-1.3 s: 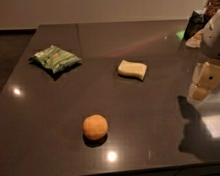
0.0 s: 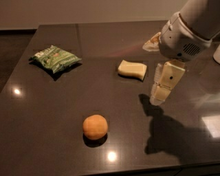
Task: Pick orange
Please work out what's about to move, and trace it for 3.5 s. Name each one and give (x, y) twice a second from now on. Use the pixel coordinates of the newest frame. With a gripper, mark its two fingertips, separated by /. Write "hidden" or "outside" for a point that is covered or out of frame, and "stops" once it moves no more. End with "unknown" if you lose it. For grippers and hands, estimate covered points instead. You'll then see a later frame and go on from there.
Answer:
orange: (95, 127) (95, 127) (95, 127) (95, 127) (95, 127) (96, 127) (101, 117) (106, 100)
robot gripper: (143, 47)/(154, 104) (120, 63)/(137, 125) (99, 86)/(116, 148) (93, 96)/(107, 148) (87, 107)/(99, 149) (84, 116)/(92, 146) (89, 107)/(95, 132) (94, 90)/(100, 115)

